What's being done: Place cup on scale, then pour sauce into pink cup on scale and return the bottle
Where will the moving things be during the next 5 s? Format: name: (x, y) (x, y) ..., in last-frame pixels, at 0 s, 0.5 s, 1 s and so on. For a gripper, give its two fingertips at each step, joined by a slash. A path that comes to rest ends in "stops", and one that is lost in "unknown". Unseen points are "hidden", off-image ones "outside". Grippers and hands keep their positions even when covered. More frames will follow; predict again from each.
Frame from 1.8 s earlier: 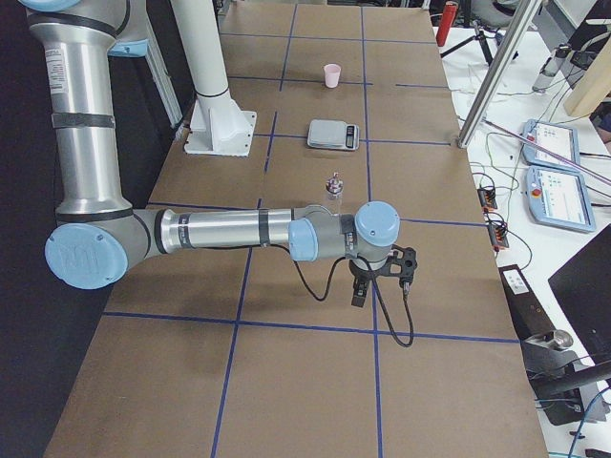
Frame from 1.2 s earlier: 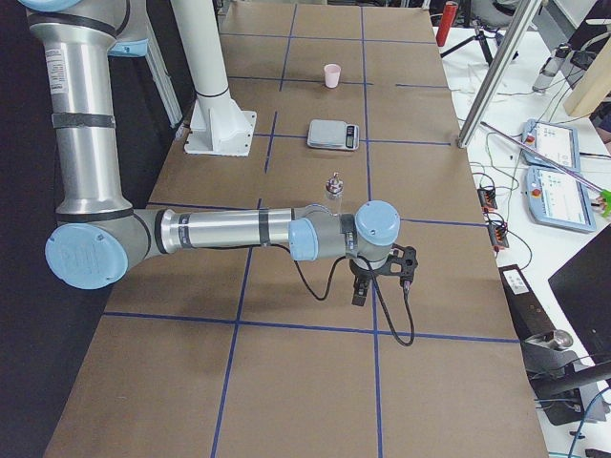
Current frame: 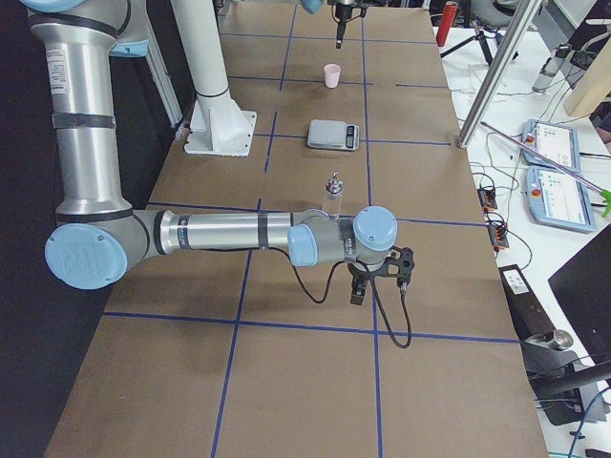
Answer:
pink cup: (331, 75) (331, 75) (331, 75) (331, 79) (329, 93) (327, 108) (327, 116) (330, 119) stops
robot's left gripper: (340, 45)/(338, 51) (333, 60)/(331, 66) (333, 66)/(331, 71) (335, 70)/(335, 70) (338, 76)/(338, 76) (327, 101)/(327, 101) (326, 109)/(326, 110) (329, 112)/(329, 112) (330, 112)/(330, 114) (336, 96)/(336, 102) (344, 80)/(345, 85)
robot's right gripper: (361, 265)/(356, 296) (359, 263)/(354, 294) (358, 263)/(353, 293) (359, 261)/(354, 292) (359, 252)/(356, 282) (356, 242)/(355, 271) (353, 243)/(351, 272) (352, 242)/(350, 272) (350, 230)/(350, 259) (332, 191)/(330, 217) (314, 173)/(313, 197)

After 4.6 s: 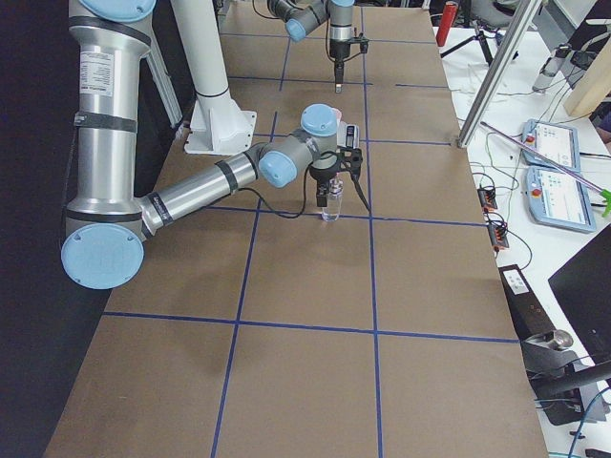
robot's left gripper: (338, 90)/(338, 95) (348, 76)/(348, 81) (359, 56)/(358, 62) (362, 51)/(361, 57) stops
robot's right gripper: (327, 181)/(325, 206) (311, 173)/(309, 196) (314, 173)/(311, 193) (317, 176)/(315, 194) (318, 187)/(317, 205) (322, 181)/(321, 200) (325, 184)/(323, 202) (325, 187)/(323, 204) (325, 192)/(323, 211) (331, 195)/(328, 214) (337, 191)/(334, 210)

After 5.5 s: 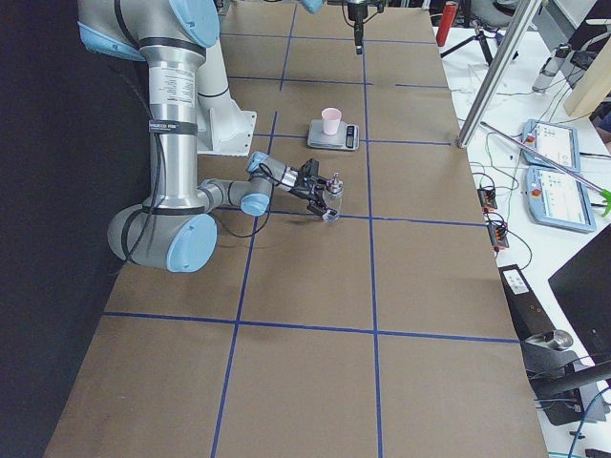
clear glass sauce bottle with metal spout: (332, 199) (333, 195) (334, 190) (336, 173) (338, 157) (339, 151) (336, 139) stops
robot's left gripper: (361, 49)/(360, 56) (361, 49)/(360, 55) (360, 49)/(360, 56) (360, 49)/(359, 56) (360, 49)/(360, 55) (361, 43)/(360, 49) (364, 32)/(362, 38) (366, 26)/(363, 32) stops
robot's right gripper: (338, 195)/(336, 214) (339, 197)/(338, 214) (342, 193)/(342, 206) (343, 179)/(345, 190) (343, 163)/(348, 172) (344, 159)/(349, 162) (342, 149)/(348, 148) (336, 148)/(343, 144) (337, 149)/(343, 142) (338, 148)/(344, 139) (339, 147)/(346, 137)

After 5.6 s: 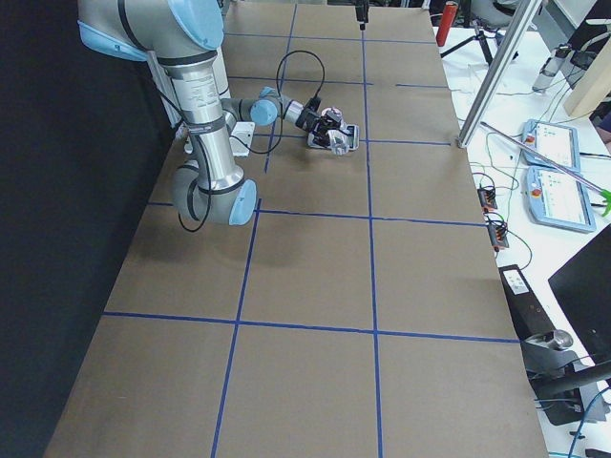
clear glass sauce bottle with metal spout: (337, 136) (339, 133) (341, 129) (341, 129) (337, 136) (338, 149) (340, 163) (340, 175) (339, 185) (337, 194) (336, 195)
robot's right gripper: (342, 147)/(348, 135) (344, 144)/(351, 131) (345, 142)/(351, 129) (347, 143)/(352, 133) (344, 149)/(348, 145) (342, 156)/(345, 159) (347, 167)/(348, 175) (346, 183)/(344, 196) (344, 192)/(342, 205) (344, 196)/(342, 210) (343, 192)/(340, 211)

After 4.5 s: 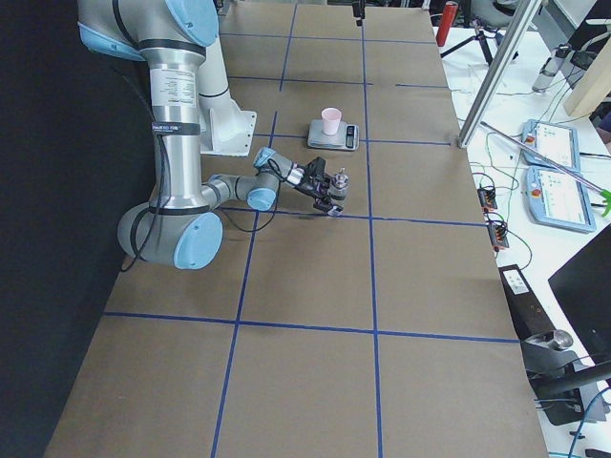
robot's left gripper: (363, 21)/(360, 27) (363, 21)/(360, 27) (363, 21)/(360, 28) (363, 21)/(360, 28) (364, 21)/(361, 28) (366, 20)/(363, 27) (370, 13)/(366, 21) outside outside outside/(360, 1) outside/(356, 1)
robot's right gripper: (344, 196)/(342, 210) (343, 192)/(340, 211) (336, 188)/(333, 207) (323, 190)/(321, 209) (311, 201)/(310, 221) (314, 219)/(315, 240) (334, 240)/(337, 265) (359, 273)/(367, 300) (352, 273)/(353, 305) (351, 264)/(351, 296) (350, 265)/(351, 298)

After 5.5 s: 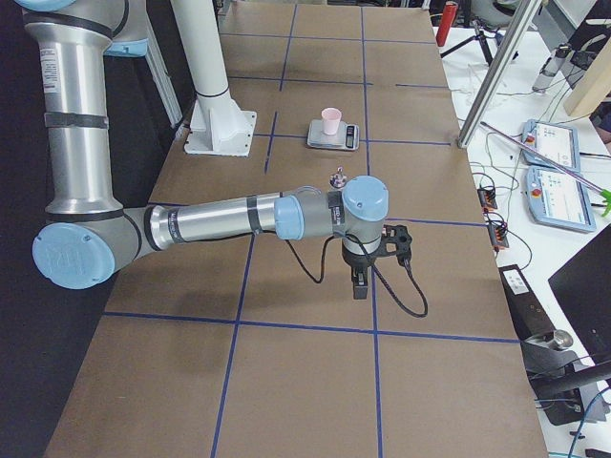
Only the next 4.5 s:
robot's right gripper: (355, 262)/(358, 294) (362, 265)/(365, 297) (360, 270)/(363, 302) stops

